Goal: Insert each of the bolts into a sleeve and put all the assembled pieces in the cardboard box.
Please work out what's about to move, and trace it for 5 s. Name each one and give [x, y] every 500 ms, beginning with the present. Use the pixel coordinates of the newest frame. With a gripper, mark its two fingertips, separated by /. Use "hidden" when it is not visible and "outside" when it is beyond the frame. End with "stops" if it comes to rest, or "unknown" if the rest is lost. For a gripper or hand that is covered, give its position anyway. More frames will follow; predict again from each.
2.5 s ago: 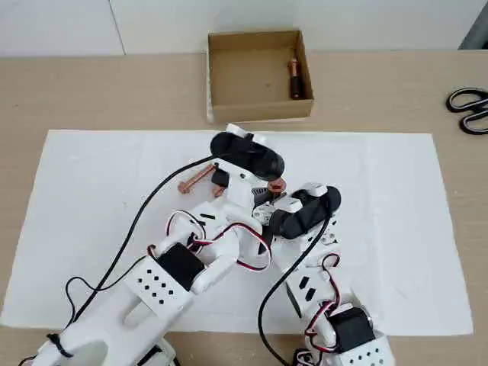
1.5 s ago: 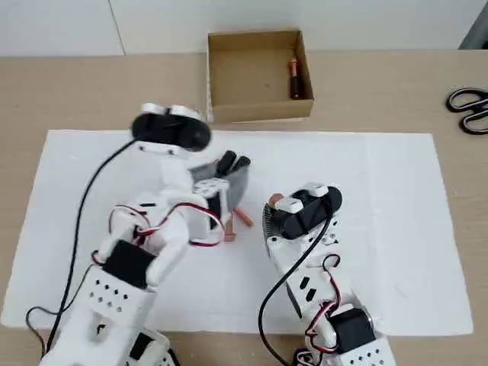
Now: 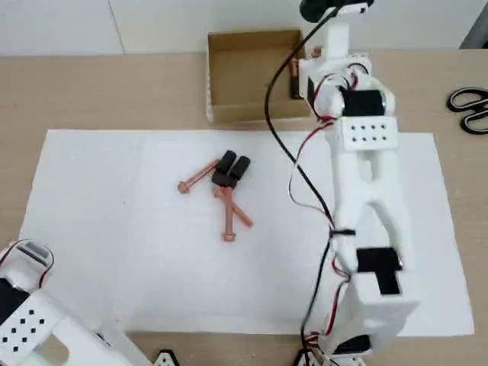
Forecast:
copper-colored bolt: [316, 59] hidden hidden hidden hidden hidden [285, 94] hidden hidden hidden hidden
left gripper: [32, 247]/[44, 251] [32, 247]/[44, 251] [32, 247]/[44, 251] [32, 247]/[44, 251] [35, 247]/[47, 250] [41, 246]/[53, 248] [48, 244]/[60, 246] [53, 244]/[65, 246] [57, 244]/[69, 246] stops
right gripper: [307, 68]/[324, 66] [292, 76]/[308, 74] [278, 85]/[293, 82] [276, 88]/[297, 83] [280, 100]/[305, 93] [294, 123]/[321, 117] [307, 146]/[336, 140] [290, 161]/[319, 154] [269, 168]/[297, 162] [261, 171]/[287, 169] [244, 169]/[267, 174]

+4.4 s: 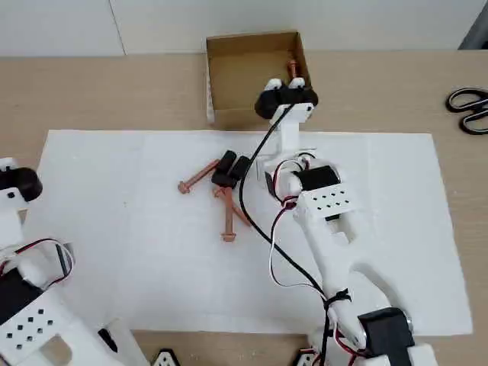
black sleeve: [240, 167] [240, 167] hidden hidden hidden hidden hidden hidden hidden [288, 193] [292, 204]
left gripper: [59, 245]/[71, 246] [59, 245]/[71, 246] [60, 245]/[72, 247] [62, 246]/[73, 248] [62, 246]/[73, 248] [62, 246]/[73, 248] [62, 246]/[73, 248] [62, 246]/[73, 248] [62, 246]/[73, 248] [67, 238]/[79, 239] [98, 213]/[110, 213]
right gripper: [262, 173]/[289, 168] [249, 169]/[272, 173] [234, 170]/[256, 176] [233, 168]/[255, 176] [235, 167]/[255, 176] [233, 167]/[251, 174] [232, 167]/[248, 173] [234, 165]/[250, 170] [264, 167]/[280, 169] [280, 188]/[296, 187] [284, 200]/[300, 198]

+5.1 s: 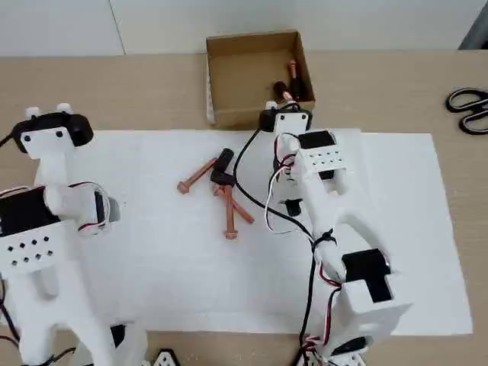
black sleeve: [293, 206] [299, 205] [304, 204] [306, 202] [306, 200] [313, 181] [328, 179] [337, 178] stops
copper-colored bolt: [230, 212] [230, 212] [230, 212] [230, 212] [230, 212] [230, 212] [230, 212] [230, 212] [230, 212] [230, 212] [219, 213]
left gripper: [104, 207]/[117, 208] [104, 207]/[117, 208] [104, 207]/[117, 208] [104, 207]/[117, 208] [104, 207]/[117, 208] [118, 205]/[135, 205] [176, 203]/[204, 210] [206, 208]/[234, 216] [209, 210]/[238, 215] [210, 208]/[239, 212] [214, 209]/[225, 210]
right gripper: [284, 202]/[301, 200] [291, 202]/[308, 200] [296, 202]/[313, 200] [297, 201]/[314, 198] [297, 198]/[314, 196] [304, 181]/[321, 178] [319, 177]/[336, 175] [329, 176]/[346, 175] stops

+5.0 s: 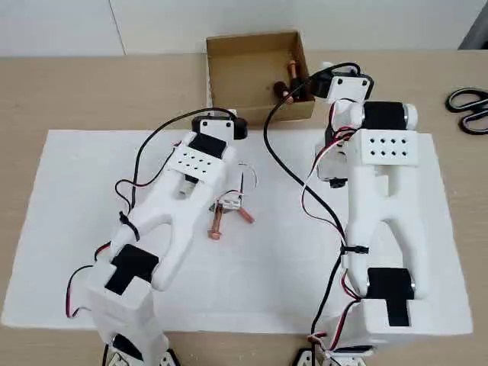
black sleeve: [337, 178] [337, 178] [337, 178] [337, 178] [337, 178] [337, 178] [337, 178] [337, 178] [338, 177] [342, 170] [342, 172]
copper-colored bolt: [219, 213] [218, 214] [215, 201] hidden [162, 199] [161, 204] [160, 211] [158, 218] stops
left gripper: [214, 209]/[225, 210] [213, 214]/[224, 216] [211, 202]/[221, 205] [174, 188]/[178, 195] [156, 194]/[157, 203] [149, 192]/[156, 198] [144, 186]/[158, 188] [138, 180]/[159, 177] [138, 181]/[163, 180] [139, 213]/[162, 205] [144, 241]/[156, 236]
right gripper: [329, 176]/[346, 175] [329, 176]/[346, 175] [329, 176]/[346, 175] [329, 176]/[346, 175] [329, 176]/[346, 175] [329, 176]/[346, 175] [329, 176]/[346, 175] [329, 176]/[346, 175] [330, 174]/[347, 174] [333, 168]/[351, 168] [334, 170]/[352, 170]

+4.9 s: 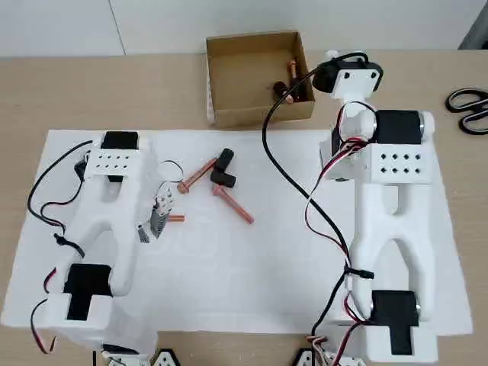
black sleeve: [342, 172] [342, 172] [342, 172] [342, 172] [342, 172] [342, 172] [340, 172] [340, 172] [340, 172] hidden [360, 169]
copper-colored bolt: [158, 219] [158, 219] [158, 219] [158, 220] [157, 225] [157, 210] [159, 214] [159, 215] [159, 213] [146, 188] [122, 179]
left gripper: [145, 242]/[156, 237] [141, 240]/[157, 229] [136, 238]/[158, 221] [134, 234]/[159, 215] [143, 225]/[158, 216] [152, 201]/[162, 201] [156, 202]/[167, 204] [156, 206]/[167, 208] [156, 204]/[167, 206] [143, 177]/[154, 179] [118, 169]/[130, 171]
right gripper: [334, 170]/[352, 170] [334, 170]/[352, 170] [334, 170]/[352, 170] [334, 170]/[352, 170] [334, 170]/[352, 170] [334, 170]/[352, 170] [332, 170]/[349, 170] [332, 170]/[349, 170] [332, 170]/[349, 170] [338, 162]/[356, 162] [349, 175]/[371, 174]

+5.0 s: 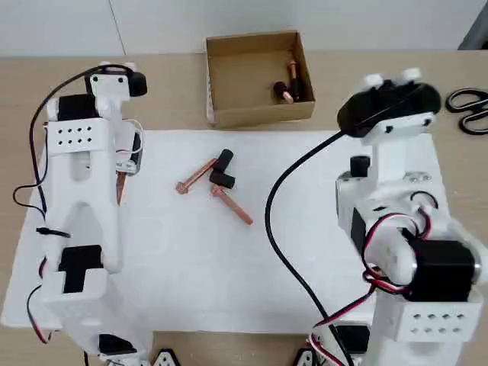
black sleeve: [360, 169] [359, 176] [357, 184] [324, 188] [288, 192] [276, 198] [265, 206] [253, 213] [248, 217] stops
copper-colored bolt: [122, 179] [128, 176] [133, 174] [138, 146] [155, 123] [206, 144] [212, 158] [217, 162] [222, 164] stops
left gripper: [118, 169]/[130, 171] [122, 164]/[134, 165] [126, 159]/[139, 159] [131, 135]/[148, 134] [147, 117]/[168, 115] [199, 138]/[218, 138] [206, 152]/[225, 153] [211, 156]/[229, 156] [216, 159]/[233, 159] stops
right gripper: [349, 175]/[371, 174] [347, 181]/[369, 180] [345, 186]/[368, 186] [312, 191]/[334, 187] [277, 195]/[299, 188] [265, 201]/[286, 194] [254, 210]/[275, 202] [243, 218]/[263, 209] [238, 222]/[258, 212] stops

